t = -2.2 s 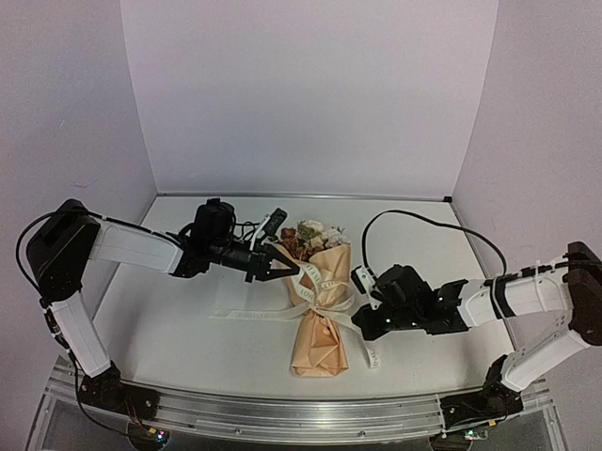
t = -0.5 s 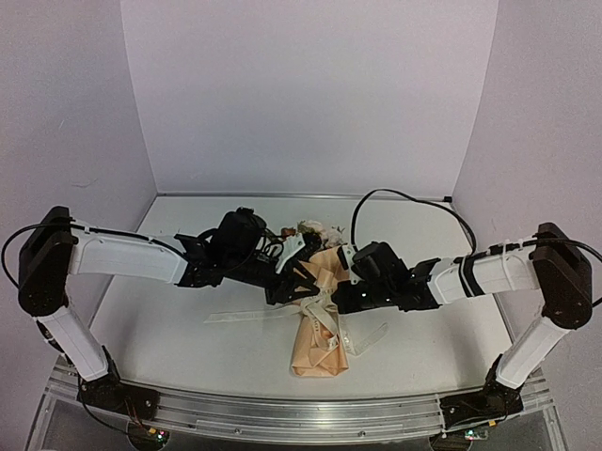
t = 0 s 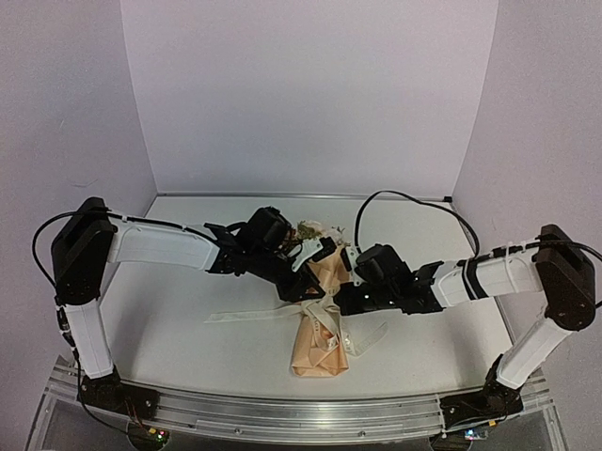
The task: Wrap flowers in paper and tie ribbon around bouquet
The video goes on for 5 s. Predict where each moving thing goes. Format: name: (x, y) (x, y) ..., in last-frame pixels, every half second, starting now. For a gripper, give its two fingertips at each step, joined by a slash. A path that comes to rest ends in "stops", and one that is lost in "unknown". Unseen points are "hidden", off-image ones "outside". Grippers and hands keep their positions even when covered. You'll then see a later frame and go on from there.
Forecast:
cream printed ribbon: (317, 319) (317, 319) (317, 319) (315, 318) (313, 317) (310, 316) (309, 314) stops
left gripper: (325, 292)/(322, 297) (320, 295)/(318, 300) (319, 294)/(317, 299) (319, 294)/(317, 298) (319, 293)/(317, 298) (319, 293)/(317, 297) (317, 292)/(315, 297) (315, 292)/(313, 297) (315, 292)/(313, 297) (312, 288)/(311, 298) (308, 270)/(307, 277)
right gripper: (333, 297)/(335, 302) (330, 296)/(332, 301) (329, 300)/(331, 304) (327, 298)/(329, 303) (325, 296)/(327, 301) (323, 294)/(325, 299) (320, 289)/(322, 293) (318, 281)/(317, 293) (315, 289)/(312, 300) (310, 288)/(310, 297) (310, 288)/(310, 295)

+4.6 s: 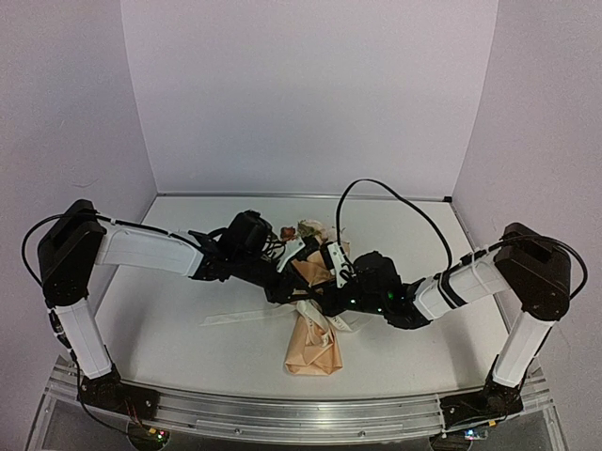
left gripper: (311, 287)/(310, 299) (308, 266)/(307, 272) (305, 280)/(303, 285) (306, 286)/(303, 292) (305, 283)/(303, 293) (305, 283)/(304, 291) (306, 282)/(305, 287) (304, 276)/(303, 281) (303, 279)/(302, 284) (301, 281)/(300, 285) (298, 286)/(296, 289)
right gripper: (310, 288)/(310, 297) (310, 288)/(310, 295) (310, 288)/(310, 295) (309, 284)/(310, 292) (308, 279)/(309, 286) (309, 280)/(310, 285) (315, 285)/(316, 289) (331, 300)/(332, 305) (325, 319)/(326, 324) stops

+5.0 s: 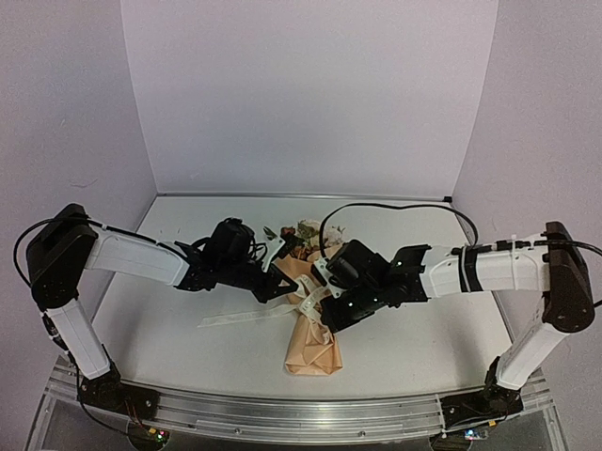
left gripper: (298, 286)/(296, 289) (292, 286)/(290, 291) (285, 292)/(283, 297) (278, 292)/(276, 297) stops
right gripper: (321, 316)/(323, 323) (331, 309)/(335, 318) (344, 293)/(348, 302) (347, 291)/(351, 301) (348, 294)/(352, 302) (348, 301)/(350, 309) (347, 310)/(349, 317) (347, 316)/(350, 323) (348, 317)/(351, 324) (346, 328)/(349, 334) (344, 335)/(346, 340)

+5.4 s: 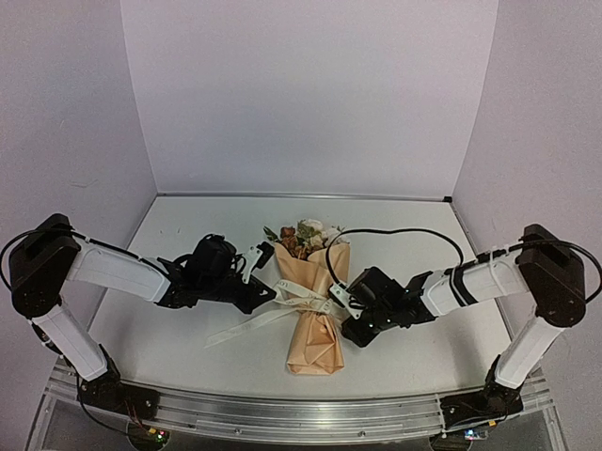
left gripper: (277, 292)/(275, 297) (275, 291)/(273, 296) (264, 295)/(262, 300) (267, 290)/(266, 295) (274, 284)/(273, 288) (282, 291)/(278, 301) (291, 300)/(282, 317) (288, 296)/(281, 311) (282, 290)/(278, 298) (280, 284)/(278, 289) (290, 281)/(288, 286)
right gripper: (341, 330)/(343, 335) (353, 321)/(355, 326) (365, 309)/(368, 315) (364, 316)/(368, 323) (363, 324)/(367, 333) (363, 318)/(366, 326) (362, 309)/(365, 316) (358, 311)/(362, 317) (353, 315)/(358, 321) (352, 316)/(357, 320) (366, 309)/(369, 314)

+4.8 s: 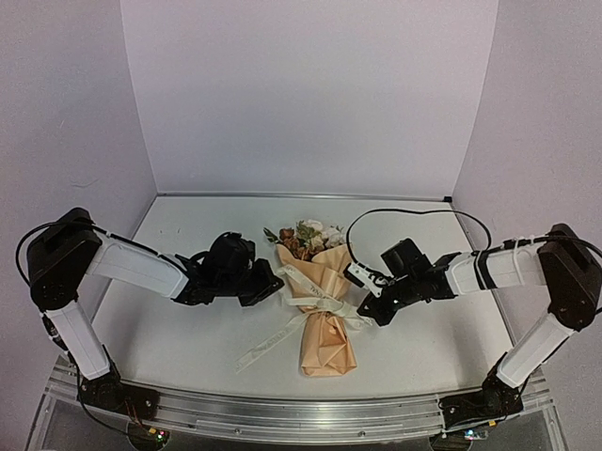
left gripper: (284, 281)/(282, 286) (303, 281)/(301, 286) (299, 287)/(297, 292) (295, 291)/(293, 297) (295, 291)/(293, 297) (296, 291)/(294, 296) (297, 289)/(295, 295) (296, 288)/(294, 294) (287, 292)/(285, 297) (272, 294)/(271, 300) (256, 295)/(255, 300)
right gripper: (357, 310)/(360, 315) (383, 308)/(386, 313) (388, 305)/(390, 311) (385, 308)/(388, 315) (363, 328)/(367, 333) (355, 330)/(360, 334) (350, 327)/(355, 331) (357, 318)/(360, 321) (365, 310)/(369, 315) (367, 312)/(372, 319) (366, 317)/(373, 326)

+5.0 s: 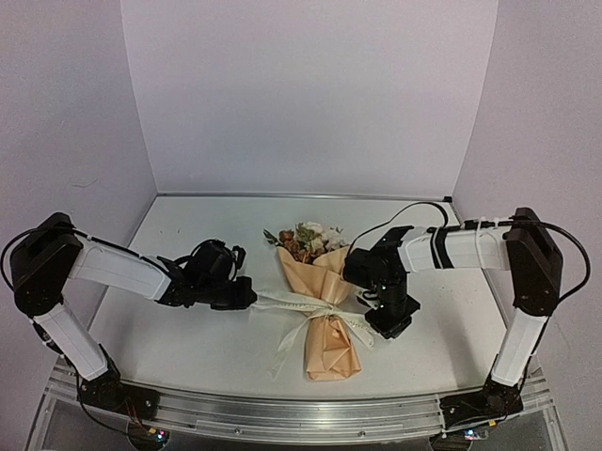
cream printed ribbon: (314, 312) (313, 317) (310, 311) (314, 310) (316, 311) (318, 312) (320, 312) (322, 314) (324, 315) (327, 318) (328, 319)
left gripper: (257, 295)/(256, 301) (247, 291)/(245, 297) (236, 283)/(235, 288) (250, 264)/(249, 269) (246, 268)/(245, 273) (253, 274)/(252, 278) (265, 281)/(264, 285) (284, 291)/(282, 296) (302, 301)/(300, 306) (321, 314)/(318, 321) (332, 315)/(328, 321)
right gripper: (366, 318)/(373, 326) (373, 316)/(379, 325) (375, 307)/(381, 319) (371, 324)/(376, 333) (358, 291)/(376, 295) (352, 297)/(368, 306) (349, 301)/(362, 314) (348, 301)/(358, 314) (347, 301)/(353, 313) (347, 300)/(348, 312) (350, 295)/(350, 308)

